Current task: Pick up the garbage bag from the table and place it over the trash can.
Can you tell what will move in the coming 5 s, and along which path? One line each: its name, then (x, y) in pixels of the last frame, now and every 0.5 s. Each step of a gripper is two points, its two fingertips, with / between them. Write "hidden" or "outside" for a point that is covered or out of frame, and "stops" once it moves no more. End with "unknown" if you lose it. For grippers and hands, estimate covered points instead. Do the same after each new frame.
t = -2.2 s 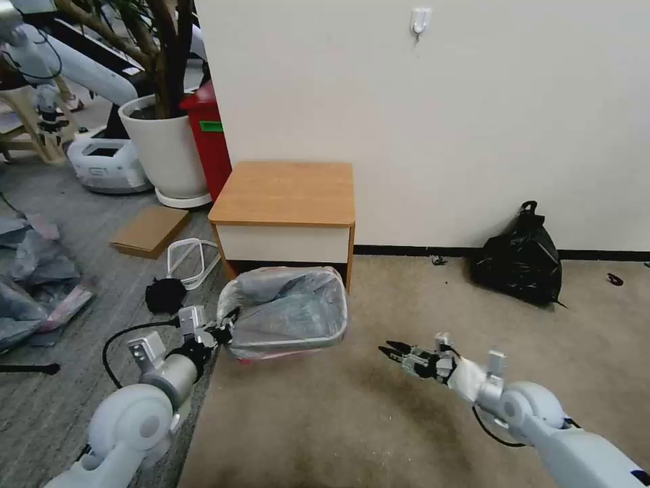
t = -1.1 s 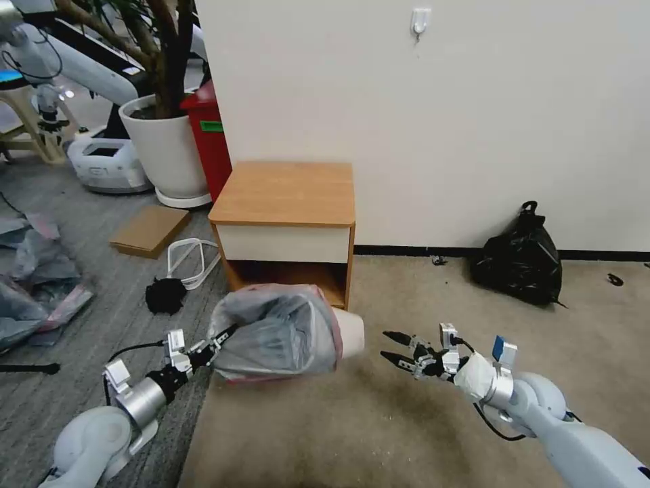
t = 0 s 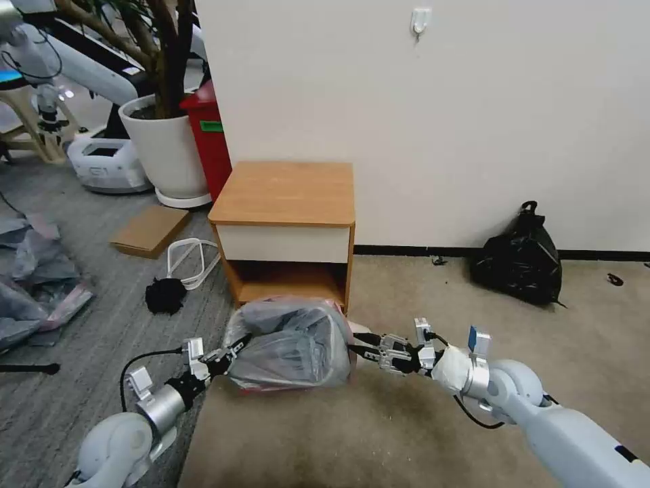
white trash can: (298, 342) (299, 344) (297, 344) (295, 344) (294, 342) (292, 338) (290, 335) (290, 333) (290, 331) (302, 340) (310, 353)
gray translucent garbage bag: (289, 344) (289, 346) (290, 345) (291, 345) (290, 342) (289, 338) (287, 334) (287, 331) (287, 329) (300, 338) (309, 350)
robot's left gripper: (250, 337)/(251, 337) (248, 337)/(249, 337) (250, 337)/(250, 337) (249, 335)/(250, 334) (250, 335)/(251, 335) (252, 333)/(253, 333) (248, 328)/(248, 328) (236, 328)/(237, 328) (243, 324)/(244, 324) (254, 330)/(255, 330) (261, 337)/(262, 337)
robot's right gripper: (355, 336)/(352, 348) (350, 343)/(349, 348) (345, 348)/(345, 351) (348, 341)/(348, 341) (355, 337)/(355, 337) (358, 341)/(358, 341) (358, 333)/(355, 335) (383, 318)/(367, 334) (383, 287)/(356, 324) (357, 293)/(334, 342) (346, 319)/(336, 348)

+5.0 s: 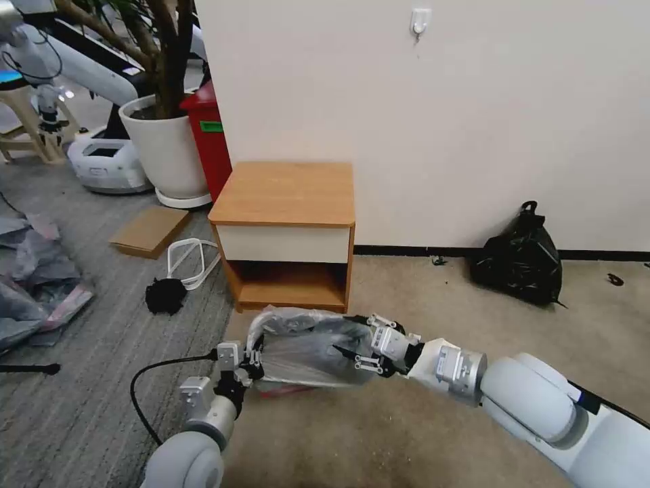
white trash can: (310, 353) (323, 356) (332, 362) (340, 365) (347, 367) (356, 369) (361, 369) (365, 370) (369, 370) stops
gray translucent garbage bag: (309, 350) (322, 353) (332, 359) (340, 363) (347, 365) (356, 367) (362, 367) (366, 368) (370, 368) stops
robot's left gripper: (261, 337)/(262, 337) (273, 335)/(274, 336) (285, 340)/(286, 340) (293, 345)/(294, 345) (299, 346)/(300, 346) (308, 347)/(309, 347) (315, 346)/(317, 346) (318, 347)/(320, 348) stops
robot's right gripper: (346, 319)/(336, 348) (347, 350)/(346, 351) (344, 360)/(344, 360) (347, 361)/(347, 361) (350, 367)/(350, 368) (348, 365)/(348, 366) (350, 365)/(350, 365) (354, 363)/(354, 363) stops

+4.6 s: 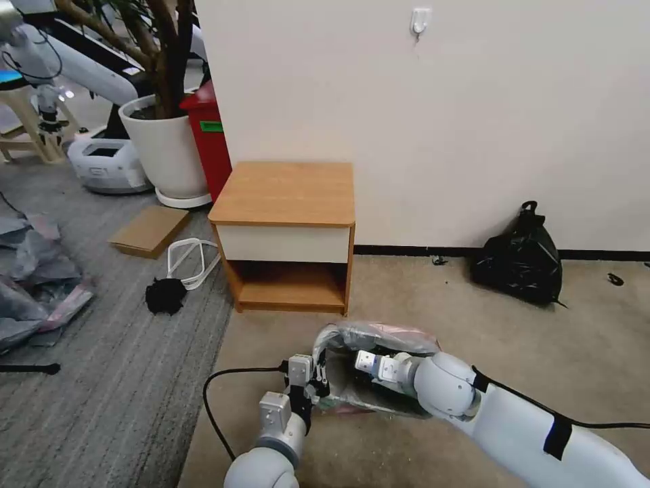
white trash can: (373, 371) (370, 368) (367, 365) (363, 362) (356, 366) (346, 379) (339, 382) (338, 383) (347, 384) (352, 384) (352, 383)
gray translucent garbage bag: (374, 369) (371, 366) (367, 363) (363, 360) (356, 363) (346, 377) (339, 380) (338, 381) (347, 382) (352, 379) (352, 377)
robot's left gripper: (323, 349)/(324, 349) (320, 348)/(321, 348) (314, 345)/(316, 345) (309, 343)/(310, 343) (305, 361)/(306, 361) (296, 374)/(297, 373) (288, 382)/(290, 382) (276, 389)/(297, 383) (267, 389)/(303, 378) (271, 378)/(306, 368) (253, 329)/(291, 326)
robot's right gripper: (359, 362)/(359, 362) (356, 361)/(356, 361) (356, 356)/(356, 356) (374, 337)/(374, 337) (422, 234)/(414, 242) (478, 235)/(440, 252) (486, 245)/(436, 263) (491, 246)/(440, 264) (491, 248)/(440, 265) (495, 244)/(444, 261) (513, 228)/(458, 239)

